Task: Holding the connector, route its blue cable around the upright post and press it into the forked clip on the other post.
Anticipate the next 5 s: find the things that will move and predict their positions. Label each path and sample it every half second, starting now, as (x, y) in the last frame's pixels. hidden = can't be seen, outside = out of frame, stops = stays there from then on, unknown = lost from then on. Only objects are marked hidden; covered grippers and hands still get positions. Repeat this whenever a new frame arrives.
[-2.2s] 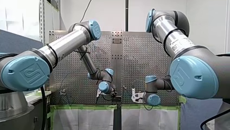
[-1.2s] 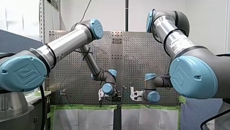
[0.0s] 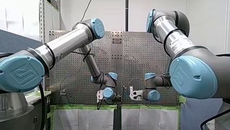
robot's left gripper: (114, 96) (114, 95) (114, 94) (115, 91) (116, 90) (118, 90) (118, 91) (117, 91) (117, 93) (117, 90) (117, 87)
robot's right gripper: (136, 94) (137, 94) (138, 94) (139, 93) (144, 91) (146, 90) (146, 91) (146, 92) (146, 92) (147, 90) (147, 89)

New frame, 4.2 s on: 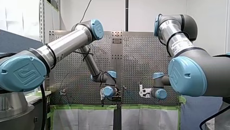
robot's left gripper: (117, 92) (117, 88) (117, 88) (116, 90) (117, 93) (120, 90) (122, 89) (121, 90) (121, 91) stops

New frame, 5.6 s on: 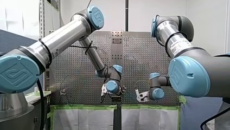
robot's left gripper: (120, 92) (119, 92) (118, 92) (117, 94) (115, 93) (114, 95) (115, 95) (116, 94) (121, 94) (120, 91) (120, 90)
robot's right gripper: (144, 96) (142, 98) (141, 98) (140, 96) (140, 95) (139, 95) (139, 95) (140, 95) (141, 93) (143, 91) (144, 90)

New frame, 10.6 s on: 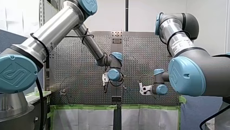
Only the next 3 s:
thin blue cable with connector: (128, 94) (127, 92) (125, 90) (123, 87) (122, 85) stops
robot's left gripper: (120, 78) (117, 73) (115, 69) (111, 65) (109, 61) (106, 64) (100, 74)
robot's right gripper: (146, 89) (146, 89) (146, 89) (146, 89) (147, 89) (148, 89) (152, 86)

